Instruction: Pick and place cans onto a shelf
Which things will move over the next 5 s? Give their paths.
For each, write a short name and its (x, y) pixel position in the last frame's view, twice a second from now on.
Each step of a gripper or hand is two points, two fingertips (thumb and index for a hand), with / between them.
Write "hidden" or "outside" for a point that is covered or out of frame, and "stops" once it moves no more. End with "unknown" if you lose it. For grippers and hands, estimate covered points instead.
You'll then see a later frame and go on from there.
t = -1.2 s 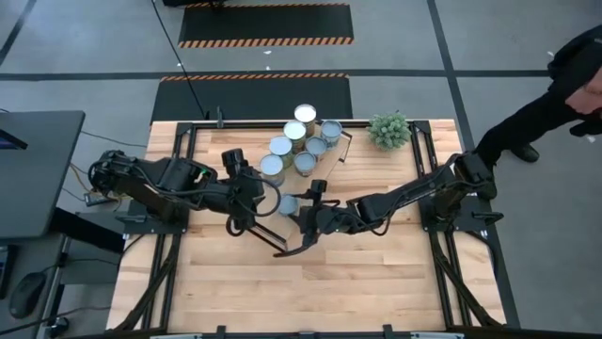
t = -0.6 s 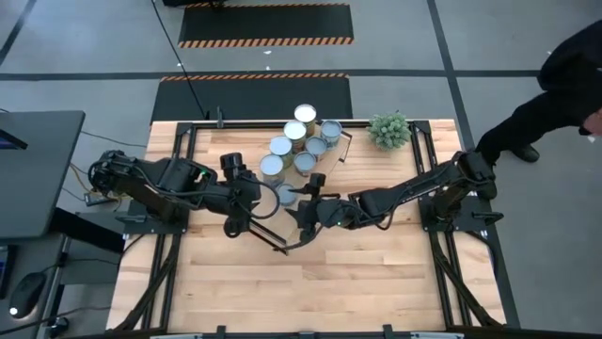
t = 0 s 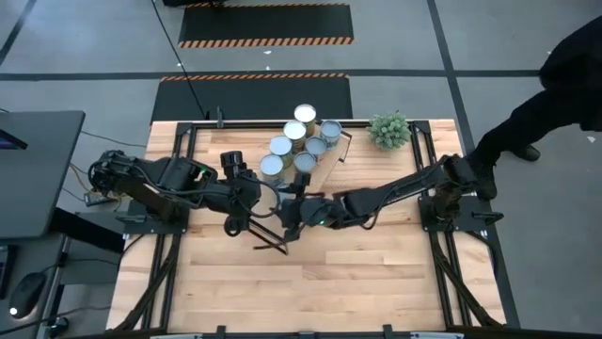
hand on the right: outside (562, 92)/(571, 105) (571, 102)/(583, 112) (559, 89)/(570, 100) (547, 75)/(557, 88) (535, 62)/(544, 75) (541, 71)/(548, 82) (538, 69)/(545, 80) (533, 69)/(540, 80) (531, 73)/(539, 85) (532, 74)/(540, 86)
robot's left gripper: (256, 177)/(258, 199) (243, 172)/(248, 194) (238, 170)/(244, 192) (239, 175)/(243, 198) (226, 175)/(229, 192) (214, 170)/(215, 178) (202, 163)/(202, 165) (200, 163)/(200, 163) (209, 172)/(209, 172) (211, 174)/(211, 174) (230, 192)/(230, 192)
robot's right gripper: (271, 205)/(275, 187) (277, 204)/(280, 188) (284, 196)/(287, 180) (284, 193)/(289, 177) (307, 189)/(312, 177) (331, 182)/(334, 174) (351, 179)/(352, 177) (366, 175)/(366, 175) (376, 169)/(376, 169) (384, 166)/(384, 166) (385, 166)/(385, 165)

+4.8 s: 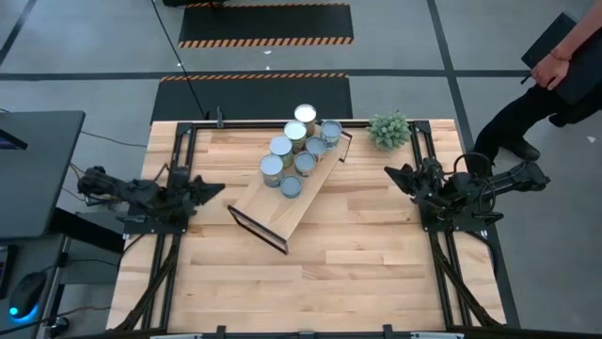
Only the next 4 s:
hand on the right: (531, 73)/(540, 86) (533, 75)/(541, 87) (535, 77)/(542, 88) (536, 79)/(542, 90) (535, 81)/(541, 92) (542, 89)/(548, 101) (551, 96)/(557, 108) (550, 97)/(559, 108) (546, 94)/(553, 104)
robot's left gripper: (224, 185)/(224, 185) (231, 196)/(231, 196) stops

